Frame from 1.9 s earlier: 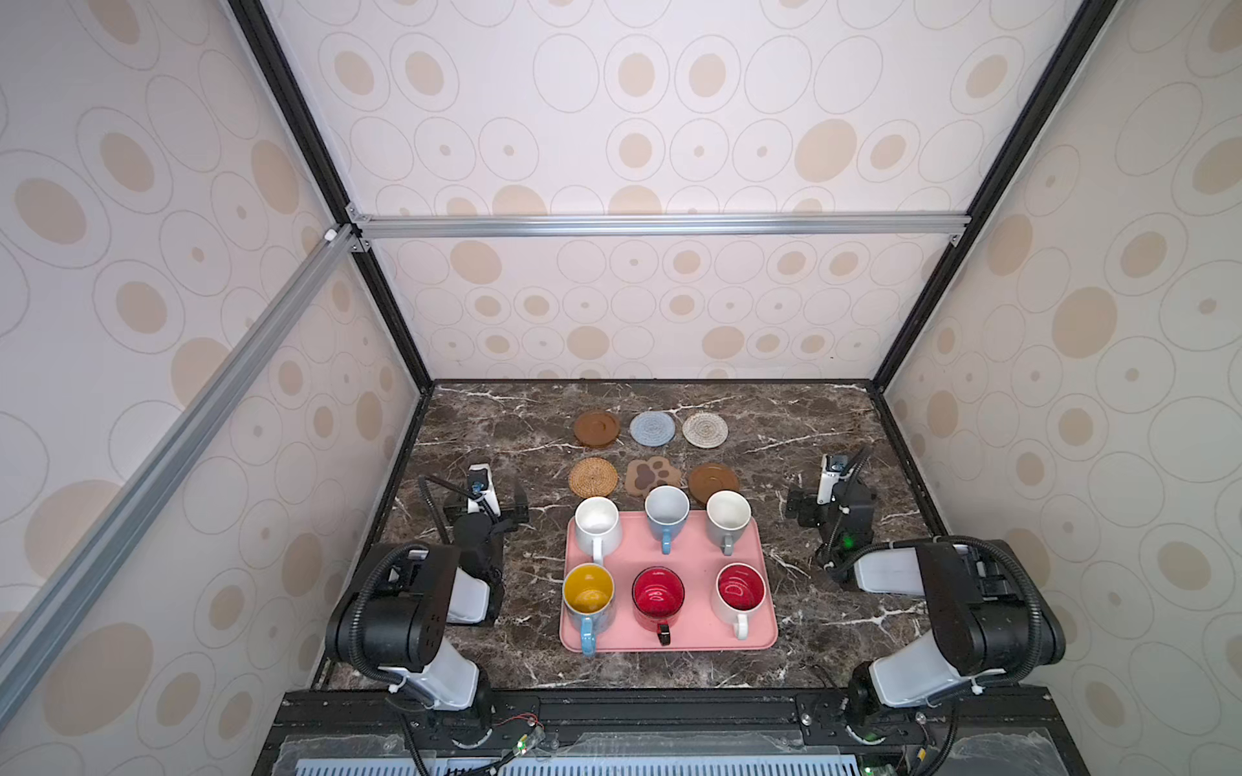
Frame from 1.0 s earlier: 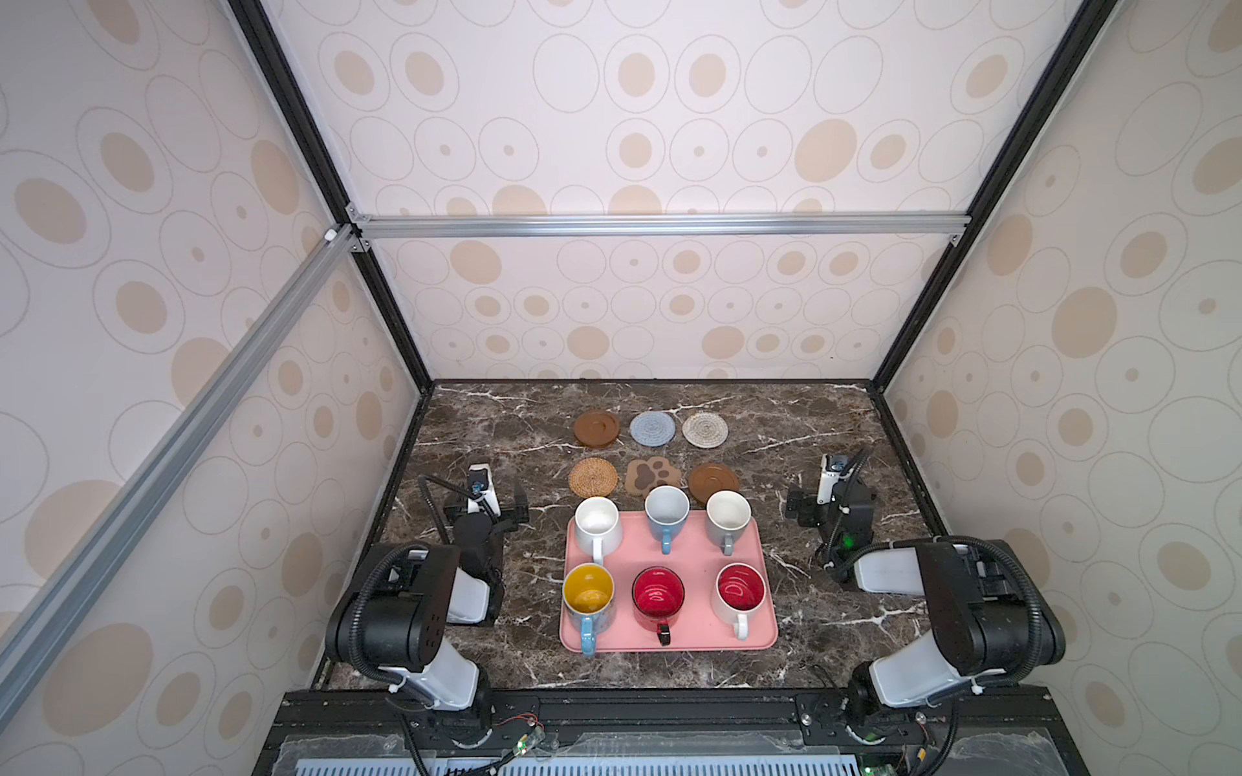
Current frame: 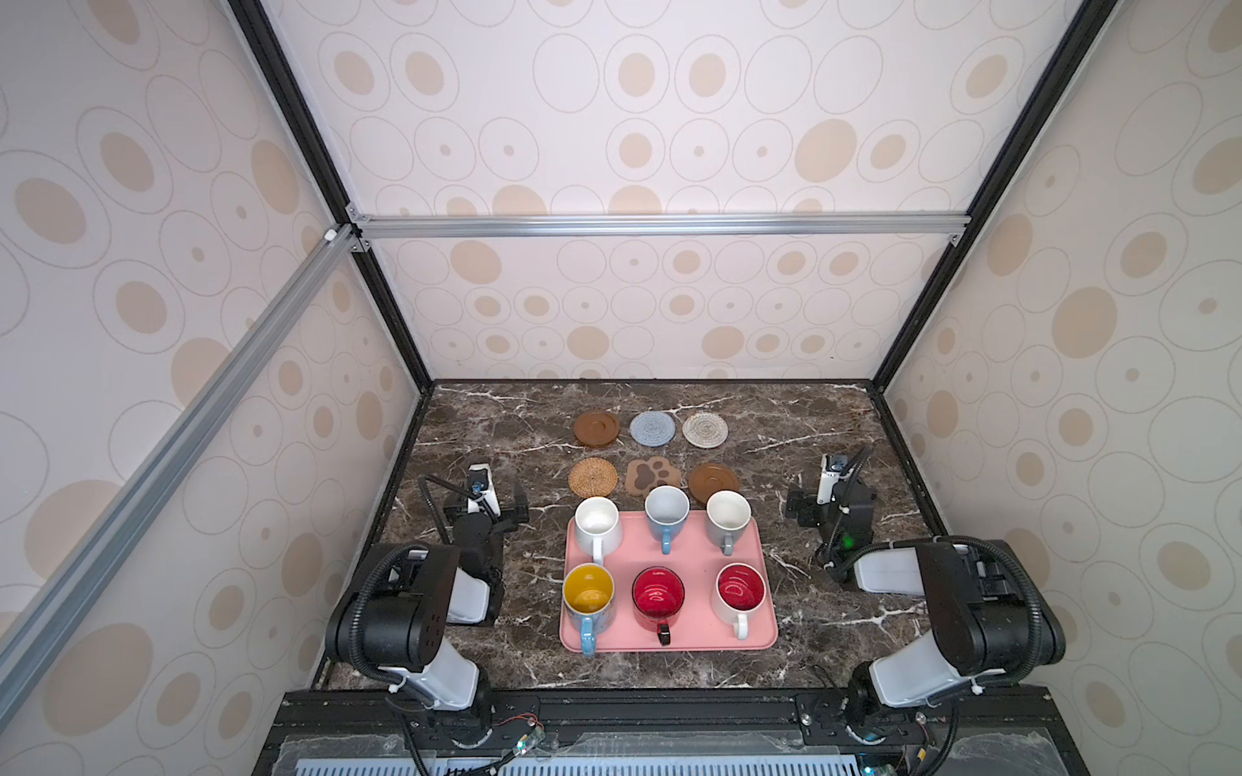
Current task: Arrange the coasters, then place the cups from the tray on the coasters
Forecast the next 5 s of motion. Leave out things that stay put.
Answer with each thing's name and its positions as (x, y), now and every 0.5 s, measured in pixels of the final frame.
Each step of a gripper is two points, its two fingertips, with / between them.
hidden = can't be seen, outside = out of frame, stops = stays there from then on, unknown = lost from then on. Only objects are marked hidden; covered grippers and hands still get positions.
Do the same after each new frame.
tan woven round coaster: (594, 477) (594, 477) (594, 477) (594, 477) (594, 477) (550, 474) (504, 470) (502, 469) (518, 471) stops
left gripper: (454, 493)/(520, 489) (509, 465)/(548, 472) (565, 438)/(577, 456) (615, 435)/(611, 457) (633, 454)/(629, 472) (590, 451)/(586, 469) (546, 443)/(542, 463) (543, 444)/(539, 463) (559, 447)/(555, 467) (563, 445)/(559, 466) (561, 429)/(557, 450)
right gripper: (794, 487)/(856, 487) (796, 495)/(836, 486) (798, 503)/(817, 485) (793, 512)/(800, 490) (784, 518)/(791, 497) stops

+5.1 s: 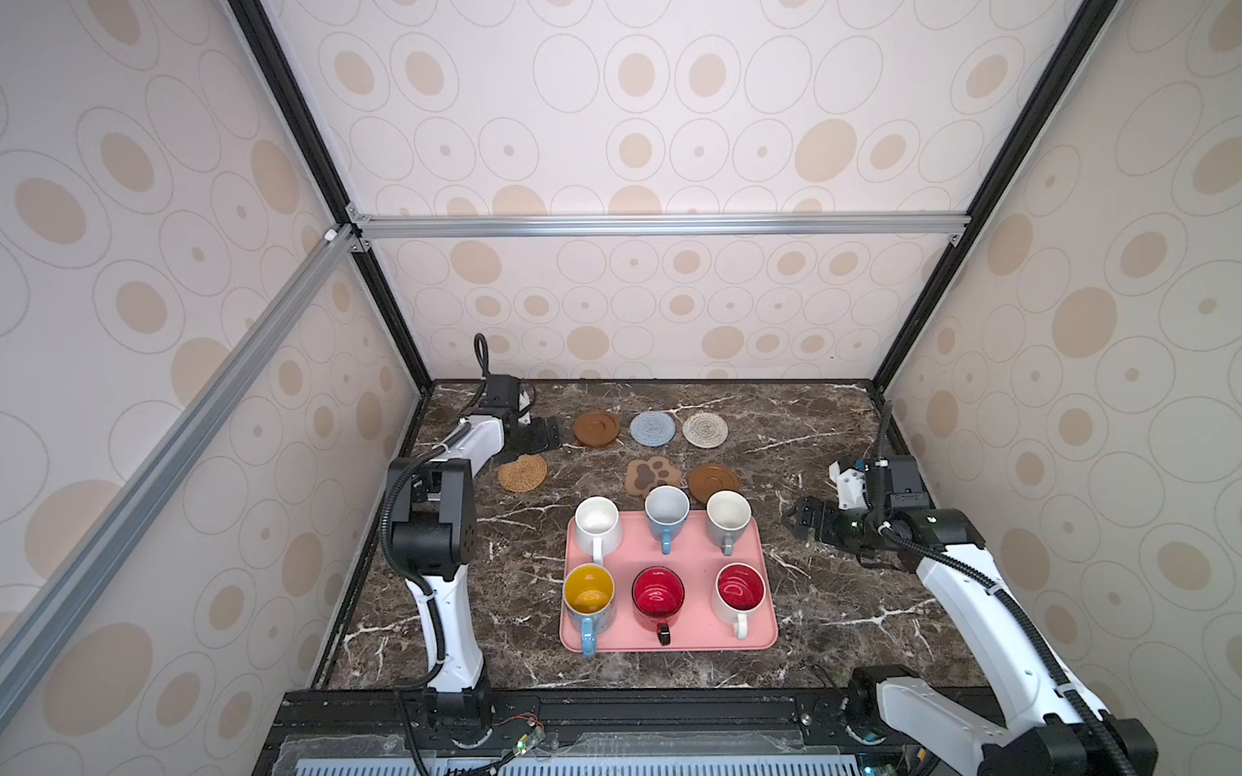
brown wooden round coaster: (596, 427) (596, 427) (596, 427) (596, 427) (594, 434) (585, 460) stops
left gripper: (561, 425)/(557, 446) (574, 406)/(570, 427) (615, 408)/(611, 428) (633, 402)/(631, 421) (633, 413)/(629, 432) (625, 440)/(622, 460) (621, 444)/(617, 464) (619, 444)/(615, 466) (619, 431)/(615, 452) (639, 423)/(635, 447) (684, 434)/(677, 455)

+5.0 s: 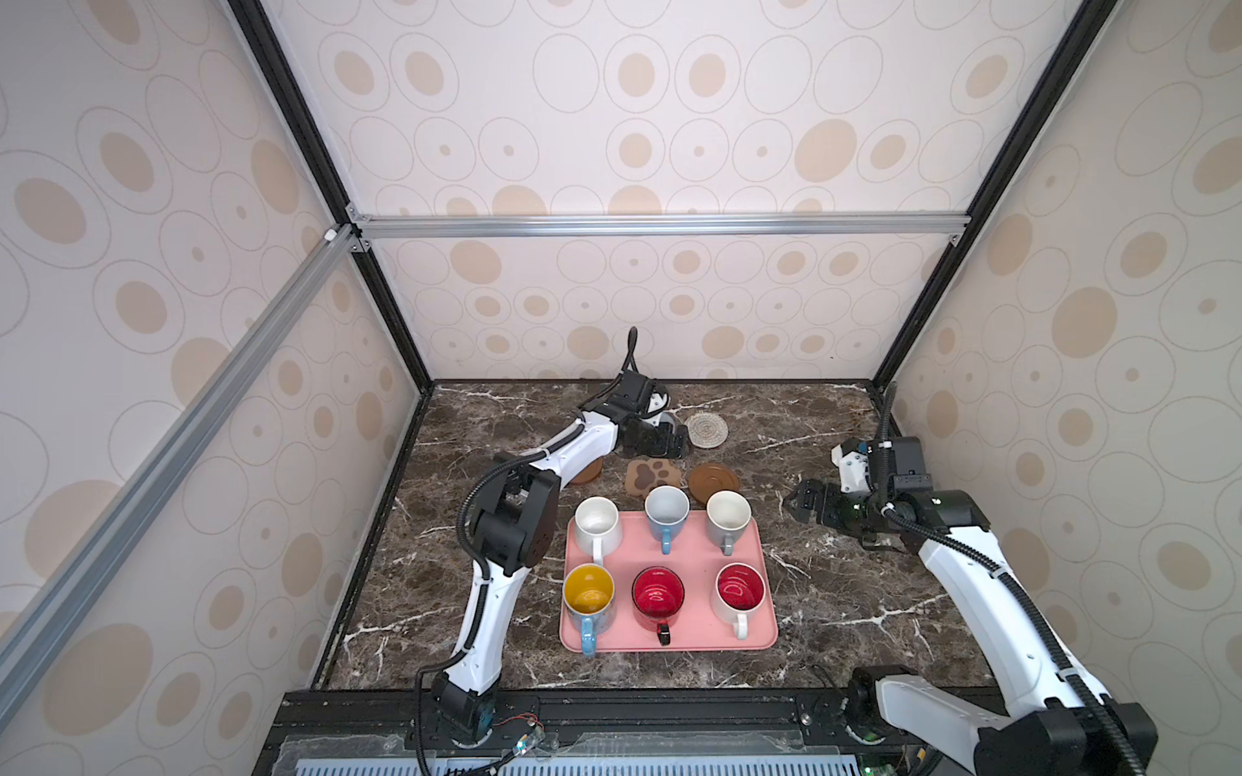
left gripper: (687, 435)/(679, 456) (711, 450)/(705, 470) (712, 459)/(707, 476) (706, 460)/(699, 478) (695, 450)/(686, 470) (671, 435)/(661, 458) (633, 439)/(629, 462) (637, 448)/(633, 469) (650, 447)/(645, 468) (663, 445)/(656, 466) (669, 449)/(660, 469)
right gripper: (784, 508)/(796, 485) (784, 513)/(794, 492) (784, 516)/(794, 494) (784, 517)/(794, 495) (783, 517)/(793, 495) (775, 511)/(785, 487) (707, 459)/(719, 436) (664, 454)/(675, 430) (667, 451)/(678, 427) (670, 448)/(681, 423) (677, 448)/(689, 423)

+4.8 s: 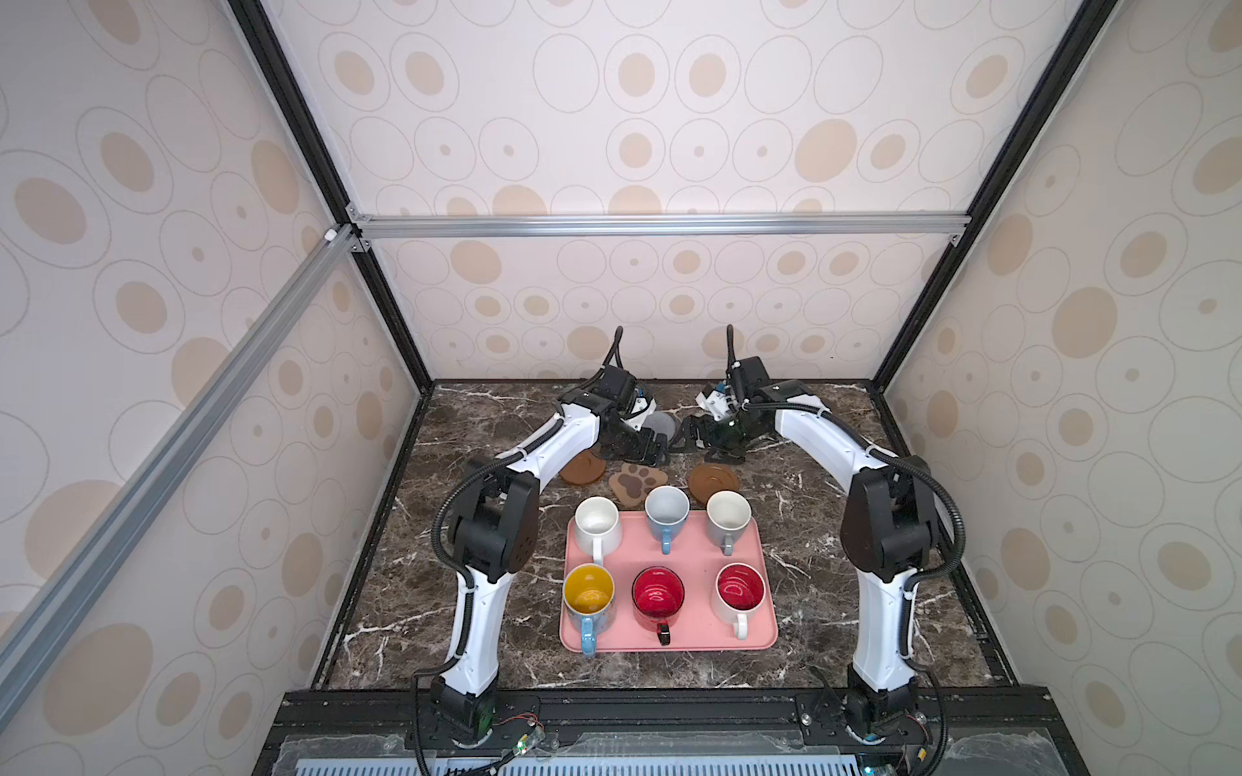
left gripper: (670, 444)/(662, 466) (668, 455)/(657, 474) (667, 465)/(653, 482) (662, 473)/(647, 488) (655, 475)/(639, 490) (650, 477)/(635, 491) (653, 473)/(638, 488) (653, 468)/(637, 483) (650, 471)/(634, 486) (646, 478)/(630, 492) (646, 482)/(630, 497)
right gripper: (671, 446)/(683, 421) (683, 450)/(695, 425) (695, 454)/(707, 430) (702, 456)/(714, 433) stops

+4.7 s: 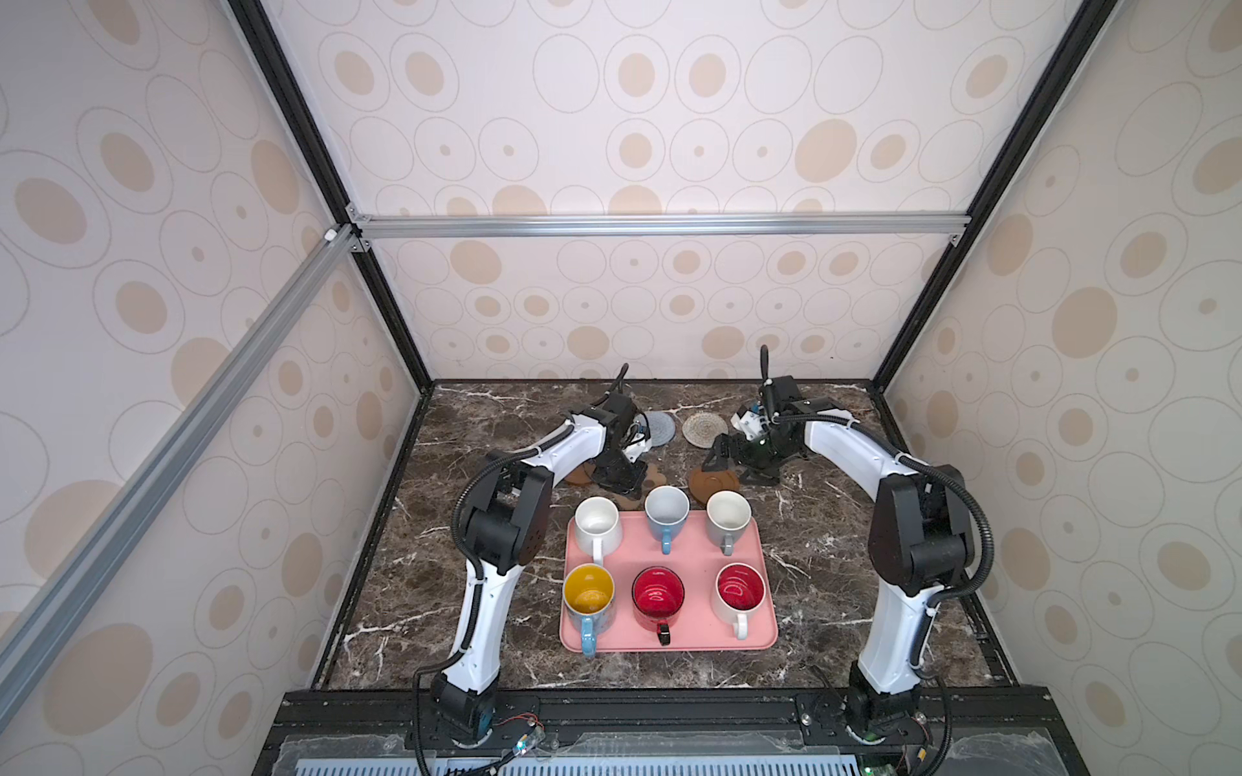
left gripper: (644, 479)/(629, 495) (646, 484)/(630, 499) (648, 489)/(632, 503) (650, 493)/(633, 506) (652, 490)/(635, 503) (663, 475)/(648, 489) (668, 466)/(654, 481) (623, 407)/(619, 436) (603, 425)/(600, 452) (598, 415)/(594, 442) (596, 413)/(592, 440)
right gripper: (702, 464)/(714, 440) (702, 464)/(714, 441) (702, 465)/(714, 442) (702, 466)/(714, 442) (702, 466)/(714, 443) (703, 466)/(714, 443) (704, 458)/(716, 435) (695, 429)/(710, 405) (660, 431)/(675, 409) (644, 429)/(660, 409) (635, 433)/(650, 411)

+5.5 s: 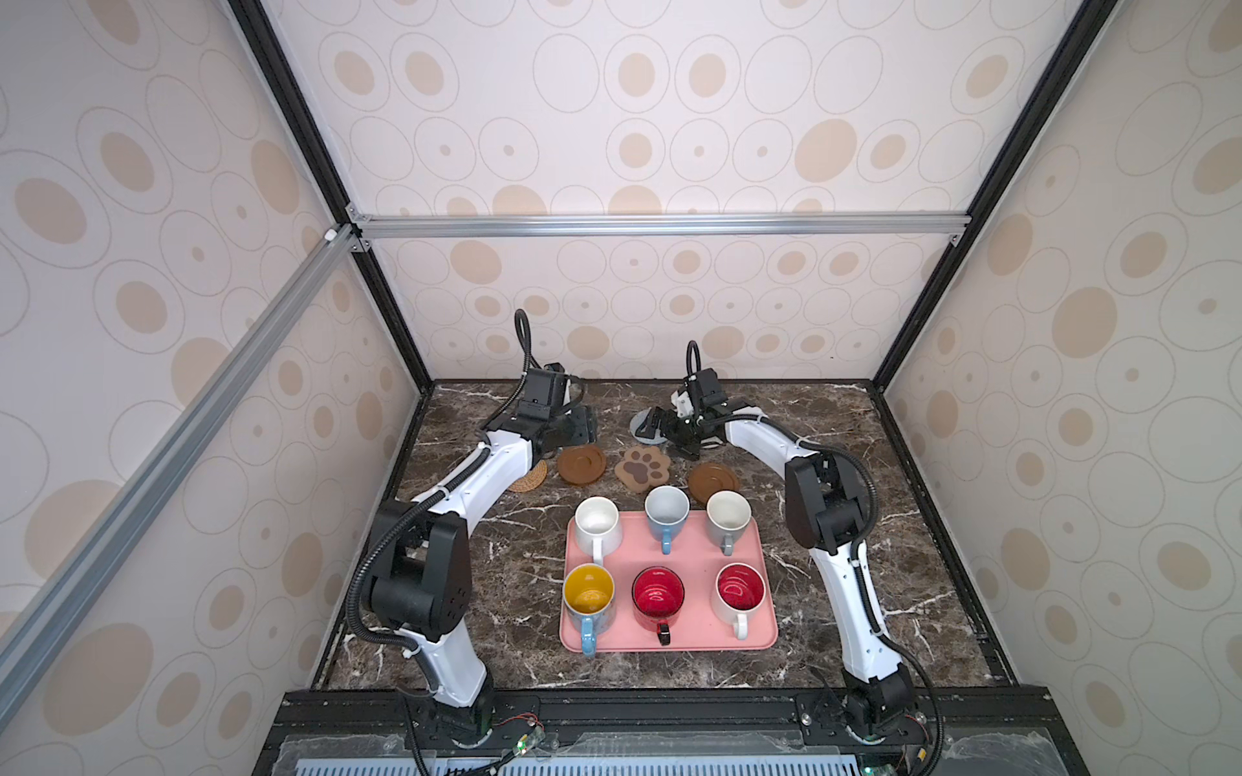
brown wooden round coaster: (712, 481) (712, 481) (712, 481) (734, 478) (784, 471) (798, 469) stops
cream woven round coaster: (704, 429) (704, 429) (704, 429) (704, 429) (704, 429) (704, 429) (704, 429) (710, 431) (733, 439) (747, 440) (753, 442)
light blue round coaster: (652, 427) (652, 427) (652, 427) (652, 427) (652, 427) (652, 427) (652, 427) (652, 427) (653, 427) (658, 428) (676, 439)
left gripper: (594, 413)/(590, 440) (596, 411)/(592, 438) (610, 400)/(608, 426) (637, 392)/(635, 415) (673, 396)/(671, 415) (679, 403)/(675, 423) (679, 401)/(675, 421) (679, 405)/(675, 423) (681, 407)/(676, 426) (687, 412)/(682, 430) (705, 423)/(700, 441)
right gripper: (635, 433)/(650, 411) (654, 425)/(668, 402) (672, 459)/(684, 436) (704, 461)/(714, 437) (750, 444)/(762, 421) (752, 422)/(768, 402) (711, 400)/(729, 381) (697, 409)/(716, 391) (715, 415)/(734, 396) (728, 415)/(746, 396) (735, 417)/(752, 396)

